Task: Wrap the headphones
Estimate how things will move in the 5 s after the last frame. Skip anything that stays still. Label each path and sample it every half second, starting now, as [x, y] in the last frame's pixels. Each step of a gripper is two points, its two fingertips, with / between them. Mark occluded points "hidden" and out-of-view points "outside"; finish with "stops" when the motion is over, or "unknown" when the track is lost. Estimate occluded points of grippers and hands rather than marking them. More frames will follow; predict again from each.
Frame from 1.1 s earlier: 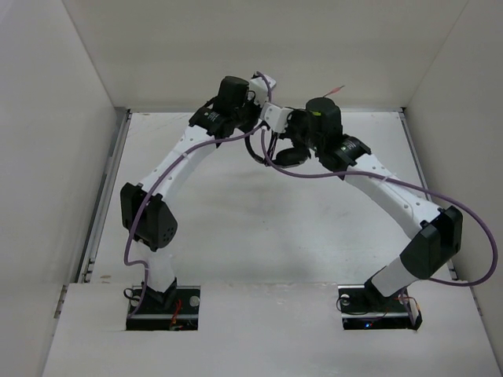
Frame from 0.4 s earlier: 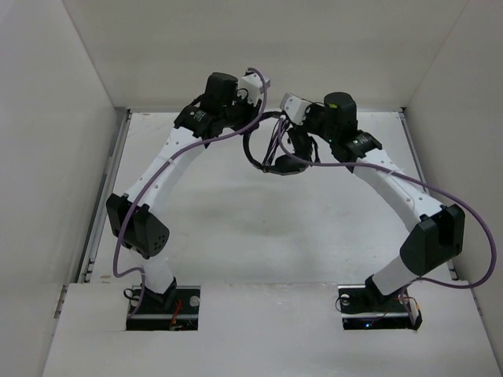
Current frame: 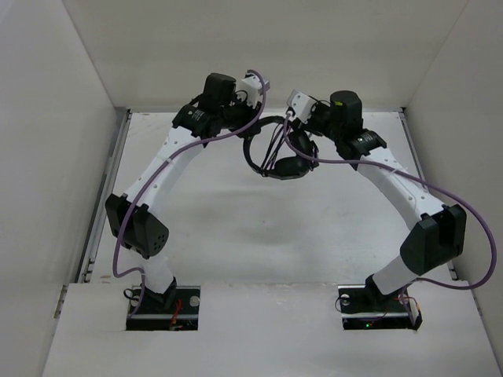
black wired headphones: [279, 148] [275, 142] [273, 139] [272, 137] [270, 134] [270, 142] [270, 162] [270, 167] [267, 168] stops
robot's left gripper: [258, 128]/[260, 130] [251, 125]/[253, 126] [251, 125]/[253, 126] [249, 123]/[251, 124] [248, 122]/[250, 123] [245, 122]/[247, 123] [247, 154]/[249, 155] [246, 165]/[248, 166] [235, 154]/[248, 158] [224, 148]/[241, 152] [169, 136]/[198, 139]
robot's right gripper: [304, 117]/[310, 107] [309, 129]/[314, 120] [307, 140]/[312, 131] [305, 143]/[309, 133] [308, 143]/[312, 134] [327, 130]/[333, 125] [336, 124]/[343, 119] [336, 127]/[344, 122] [343, 127]/[351, 123] [343, 134]/[352, 130] [362, 143]/[387, 138]

